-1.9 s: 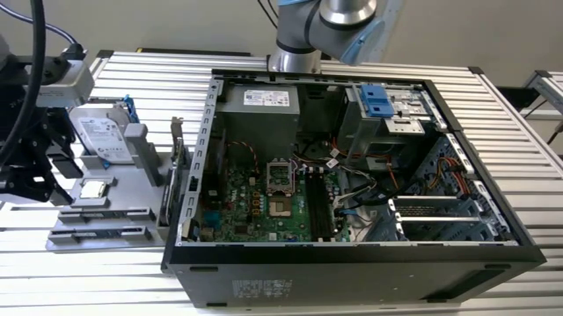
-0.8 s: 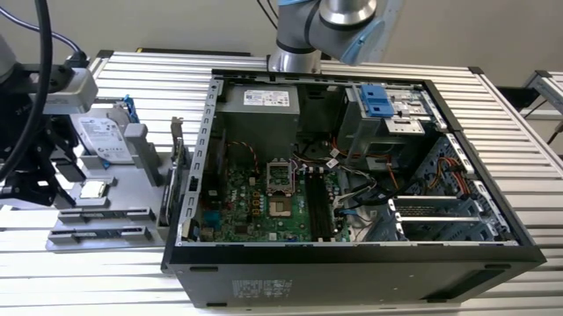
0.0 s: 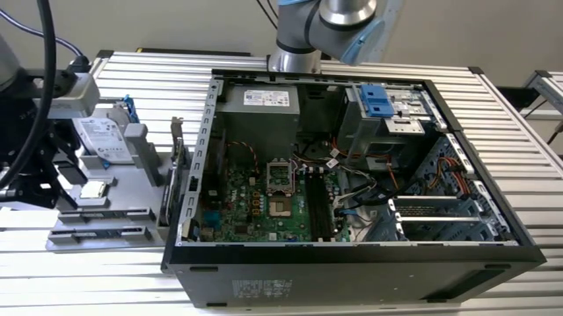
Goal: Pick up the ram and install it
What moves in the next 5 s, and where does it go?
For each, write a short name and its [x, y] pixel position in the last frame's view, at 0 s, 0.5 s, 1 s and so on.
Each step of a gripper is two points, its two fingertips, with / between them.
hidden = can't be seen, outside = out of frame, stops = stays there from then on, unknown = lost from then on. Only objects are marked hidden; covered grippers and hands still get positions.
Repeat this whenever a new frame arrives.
gripper: [59, 221]/[81, 166] [60, 222]/[82, 167] [62, 223]/[83, 169] [63, 225]/[84, 170] [64, 226]/[85, 172] [66, 227]/[86, 173] [67, 228]/[87, 174] [67, 228]/[87, 175] [68, 229]/[88, 176] stops

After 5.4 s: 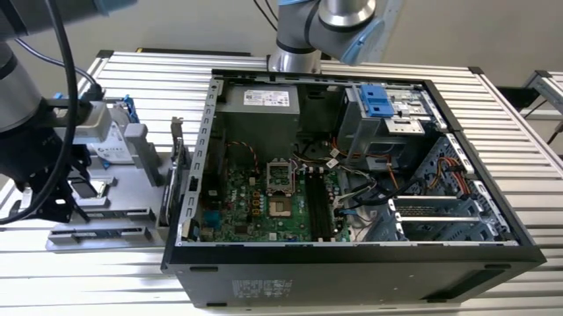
gripper: [73, 233]/[91, 180] [74, 235]/[92, 182] [75, 236]/[93, 183] [77, 237]/[94, 185] [78, 238]/[95, 186] [79, 239]/[96, 187] [80, 241]/[97, 189] [81, 242]/[98, 191] stops

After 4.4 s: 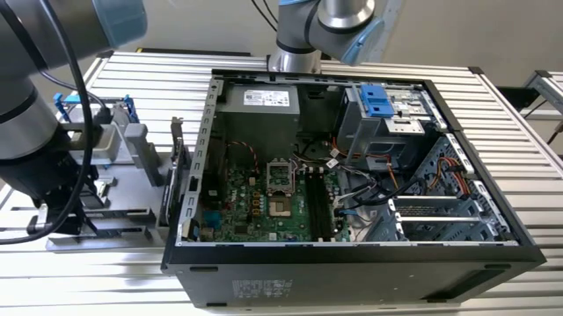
gripper: [82, 244]/[98, 193] [83, 245]/[99, 194] [84, 247]/[100, 196] [85, 248]/[100, 197] [86, 250]/[101, 199] [88, 251]/[102, 201] [89, 252]/[103, 202] [90, 253]/[104, 204] stops

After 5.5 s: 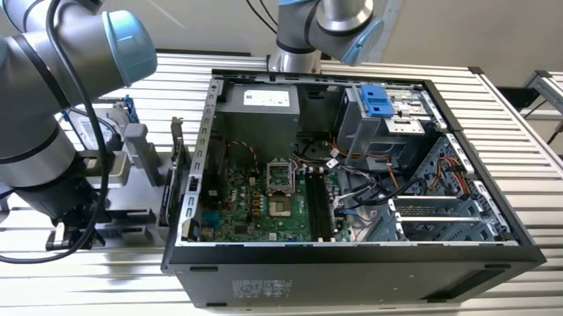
gripper: [93, 257]/[106, 208] [93, 257]/[106, 208] [103, 235]/[103, 235] stops

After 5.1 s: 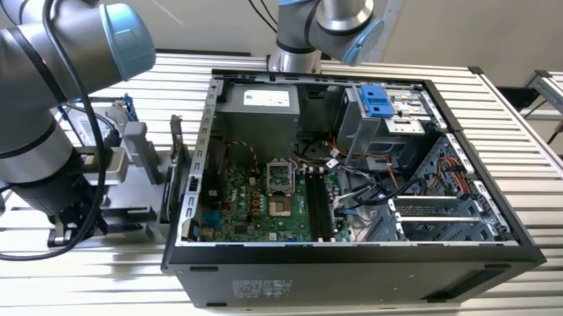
RAM stick: [98, 229] [96, 228] [95, 226] [93, 225] [92, 224] [91, 222] [90, 221] [89, 220] [88, 219] stops
gripper: [101, 232]/[101, 232] [100, 231]/[100, 231] [99, 230]/[99, 230] [98, 228]/[98, 228] [96, 227]/[96, 227] [95, 225]/[95, 225] [94, 224]/[94, 224] [93, 223]/[93, 223] stops

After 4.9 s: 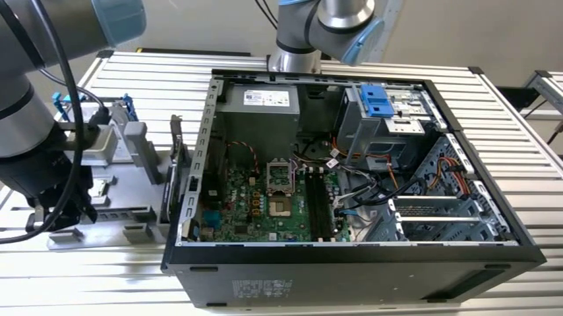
RAM stick: [86, 217] [86, 216] [85, 214] [84, 213] [82, 212] [81, 210] [80, 209] [78, 207] [76, 205] [74, 202] [73, 201]
gripper: [90, 220]/[90, 220] [89, 219]/[89, 219] [88, 218]/[88, 218] [87, 216]/[87, 216] [86, 215]/[86, 215] [84, 213]/[84, 213] [83, 211]/[83, 211] [81, 209]/[81, 209] [79, 207]/[79, 207] [77, 205]/[77, 205] [75, 202]/[75, 202]

